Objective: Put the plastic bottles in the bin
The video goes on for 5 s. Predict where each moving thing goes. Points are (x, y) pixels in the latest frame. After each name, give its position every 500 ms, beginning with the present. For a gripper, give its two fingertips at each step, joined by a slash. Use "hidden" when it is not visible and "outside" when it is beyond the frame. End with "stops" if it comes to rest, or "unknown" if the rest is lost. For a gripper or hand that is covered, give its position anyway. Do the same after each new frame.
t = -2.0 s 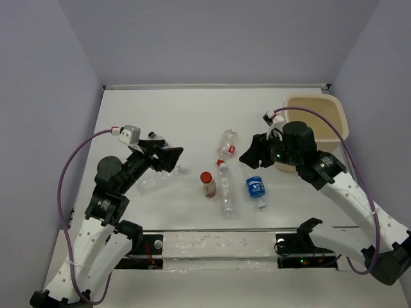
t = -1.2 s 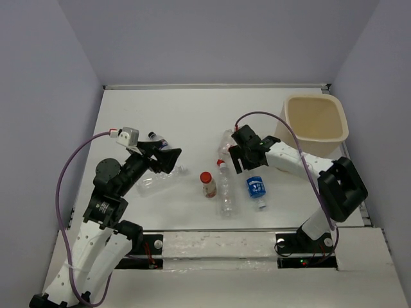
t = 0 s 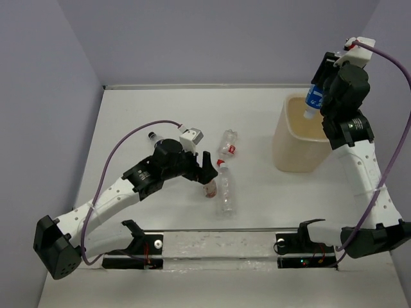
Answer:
short bottle with wide red cap: (208, 185) (208, 185) (207, 184) (203, 167) (216, 126) (263, 95) (308, 92) hidden hidden hidden hidden
clear bottle with white cap: (226, 189) (226, 189) (226, 189) (226, 189) (230, 186) (249, 179) (258, 186) (270, 154) (315, 105) (331, 92) (323, 107)
robot's left gripper: (199, 165)/(216, 172) (196, 167)/(216, 174) (201, 171)/(211, 175) (195, 156)/(206, 159) (203, 116)/(215, 118) (245, 85)/(257, 86) (293, 82)/(302, 84) (243, 85)/(266, 89) (199, 147)/(220, 148) (206, 142)/(226, 144) (218, 135)/(237, 138)
robot's right gripper: (323, 64)/(339, 67) (318, 79)/(342, 85) (269, 119)/(287, 118) (224, 175)/(241, 171) (220, 191)/(232, 188) (240, 183)/(249, 182) (249, 192)/(257, 190) (254, 169)/(263, 167) (308, 94)/(323, 98) (323, 90)/(335, 96) (307, 99)/(330, 108)

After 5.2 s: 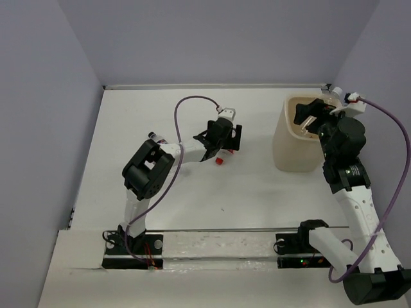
red-label cola bottle: (227, 146) (219, 133) (179, 117) (128, 124) (119, 130) (146, 116) (197, 92) (259, 81) (277, 83) (299, 86) (315, 105)
wide clear unlabelled bottle: (160, 179) (160, 179) (160, 179) (160, 179) (160, 179) (195, 150) (254, 104) (318, 99) (317, 104) hidden hidden
robot's left gripper: (219, 137)/(237, 141) (219, 140)/(229, 142) (166, 98)/(177, 96) (124, 121)/(135, 117) (111, 125)/(123, 122) (121, 116)/(133, 114) (190, 82)/(200, 83) (255, 72)/(266, 73) (272, 73)/(283, 76) (294, 76)/(305, 79) (306, 96)/(323, 103)
robot's right gripper: (298, 104)/(320, 110) (269, 131)/(286, 131) (221, 157)/(233, 149) (161, 181)/(165, 163) (152, 190)/(152, 171) (162, 191)/(163, 179) (243, 98)/(257, 90) (312, 89)/(326, 92) (306, 94)/(327, 97) (332, 96)/(332, 96) (335, 107)/(335, 107)

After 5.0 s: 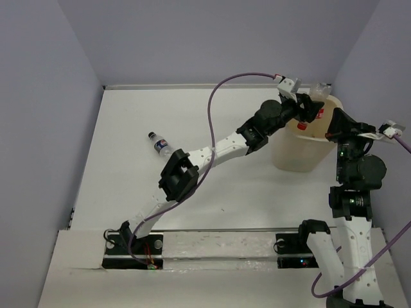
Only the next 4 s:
small Pepsi bottle with black cap: (162, 147) (162, 147) (162, 147) (162, 147) (166, 142) (292, 74) (319, 99) (310, 128) hidden
robot's left gripper: (307, 94)/(323, 100) (270, 83)/(294, 91) (164, 103)/(187, 101) (117, 136)/(141, 129) (118, 137)/(143, 130) (130, 133)/(155, 129) (139, 131)/(163, 129) (139, 130)/(163, 129) (132, 131)/(155, 132)
robot's right gripper: (337, 106)/(337, 106) (310, 104)/(310, 104) (223, 123)/(234, 115) (161, 143)/(176, 132) (161, 150)/(170, 143) (260, 80)/(278, 78) (296, 109)/(316, 113) (302, 95)/(325, 98) (255, 153)/(257, 150)

